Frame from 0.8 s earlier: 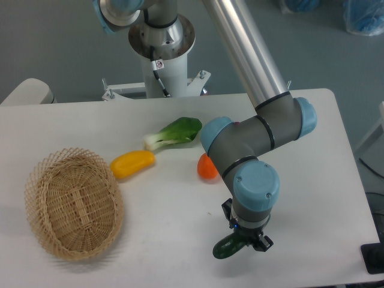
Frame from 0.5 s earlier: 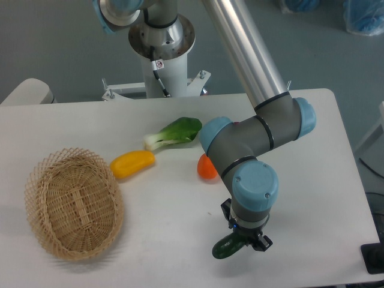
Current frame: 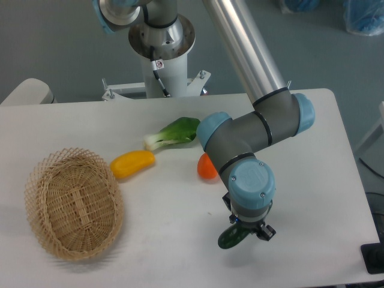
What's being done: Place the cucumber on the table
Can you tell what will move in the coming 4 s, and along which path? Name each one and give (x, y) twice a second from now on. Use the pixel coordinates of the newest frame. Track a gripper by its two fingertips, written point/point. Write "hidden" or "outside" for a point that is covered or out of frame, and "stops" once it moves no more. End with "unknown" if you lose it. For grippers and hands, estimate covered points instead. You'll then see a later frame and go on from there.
dark green cucumber: (243, 227) (233, 205) (224, 212) (221, 215) stops
gripper: (250, 224)/(249, 223) (237, 199)/(237, 199) (228, 210)/(228, 210) (234, 218)/(217, 209) (244, 217)/(219, 204) (258, 221)/(232, 202) (262, 239)/(233, 216) (265, 240)/(236, 217) (263, 241)/(237, 216)

